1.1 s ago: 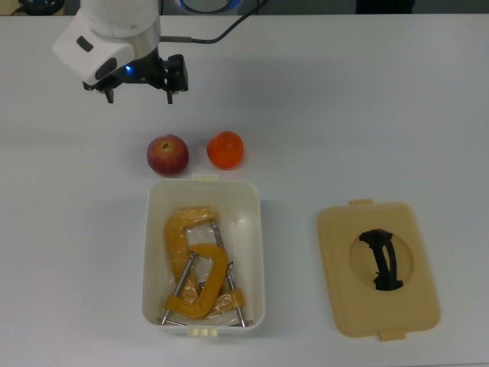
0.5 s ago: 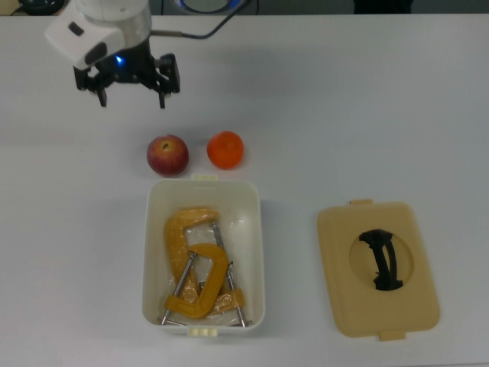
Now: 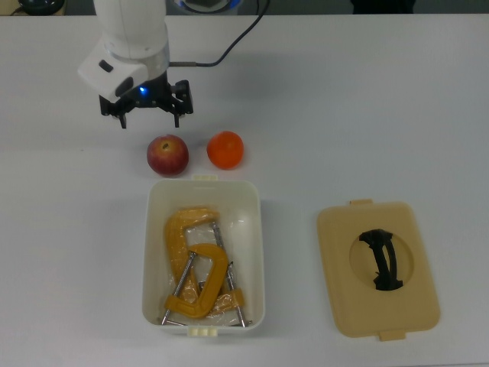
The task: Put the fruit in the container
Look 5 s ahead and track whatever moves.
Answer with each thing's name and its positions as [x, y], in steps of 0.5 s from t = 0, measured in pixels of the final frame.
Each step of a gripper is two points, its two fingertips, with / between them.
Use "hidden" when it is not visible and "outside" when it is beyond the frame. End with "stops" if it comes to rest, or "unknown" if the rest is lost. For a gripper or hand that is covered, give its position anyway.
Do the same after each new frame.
red apple: [167, 155] [167, 155] [167, 155] [166, 155] [168, 160] [170, 199] [181, 225] stops
gripper: [126, 125]/[174, 124] [150, 149]/[194, 146] [147, 155]/[185, 151] [145, 151]/[184, 147] [144, 152]/[189, 150] [148, 187]/[195, 189] [154, 180]/[206, 183] [186, 149]/[234, 147] [203, 146]/[247, 141] [206, 150]/[248, 144] [210, 153]/[244, 147]

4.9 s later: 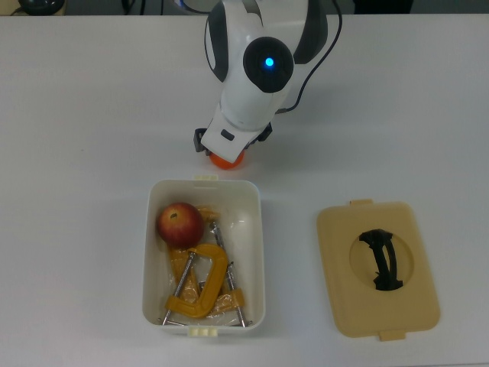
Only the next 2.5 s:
orange fruit: [227, 151] [228, 156] [222, 170] [212, 195] [232, 225] [235, 229]
gripper: [210, 152]/[244, 147] [210, 157]/[247, 152] [199, 170]/[242, 168] [191, 194]/[235, 195] [170, 177]/[221, 180] [156, 135]/[207, 136]

